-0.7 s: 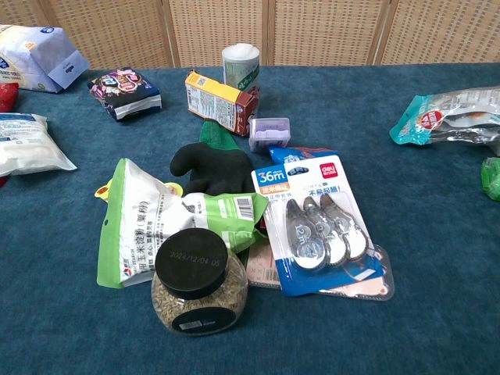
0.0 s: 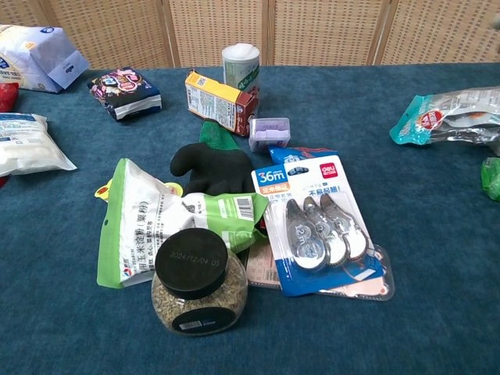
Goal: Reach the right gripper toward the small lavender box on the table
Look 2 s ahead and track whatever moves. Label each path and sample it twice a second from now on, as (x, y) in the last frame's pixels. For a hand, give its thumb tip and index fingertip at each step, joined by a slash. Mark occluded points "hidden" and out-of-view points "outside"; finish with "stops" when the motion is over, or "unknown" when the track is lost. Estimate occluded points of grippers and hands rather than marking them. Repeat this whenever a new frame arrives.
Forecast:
small lavender box: (270, 134) (270, 134) (270, 134) (267, 132) (287, 95)
five-fingered robot hand: outside (345, 137)/(317, 39) (268, 147)/(244, 70) (260, 145)/(254, 100) (277, 102)/(289, 71)

